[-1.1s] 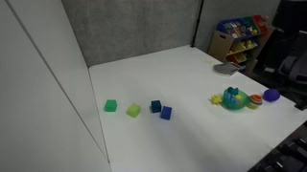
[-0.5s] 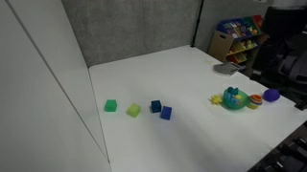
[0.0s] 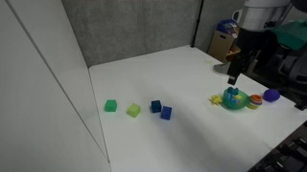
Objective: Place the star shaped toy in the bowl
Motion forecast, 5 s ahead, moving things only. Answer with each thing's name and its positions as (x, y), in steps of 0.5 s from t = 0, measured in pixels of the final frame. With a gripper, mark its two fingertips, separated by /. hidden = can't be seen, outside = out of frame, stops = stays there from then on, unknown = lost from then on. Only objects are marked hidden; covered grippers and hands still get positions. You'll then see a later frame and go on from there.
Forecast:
gripper: (244, 73)/(233, 83) (226, 77)/(215, 86) (213, 83)/(202, 89) (205, 88)/(195, 94) (209, 90)/(201, 96) (216, 90)/(209, 97) (218, 93)/(212, 101) (216, 96)/(214, 100) (214, 97)/(214, 97) (214, 95)/(213, 98) (218, 92)/(216, 100)

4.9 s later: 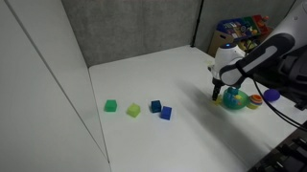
yellow star toy: (216, 100) (216, 100) (216, 100) (214, 96) (218, 87) (228, 87) (241, 92) (244, 100) stops
gripper: (218, 92)/(215, 100) (220, 95)/(218, 102) (220, 97)/(219, 99) (218, 93)/(217, 94) (220, 84)/(220, 86) (235, 78)/(234, 80) (249, 86)/(248, 87) (254, 90)/(252, 94) (255, 85)/(250, 95) (258, 77)/(249, 86) (268, 68)/(254, 75)

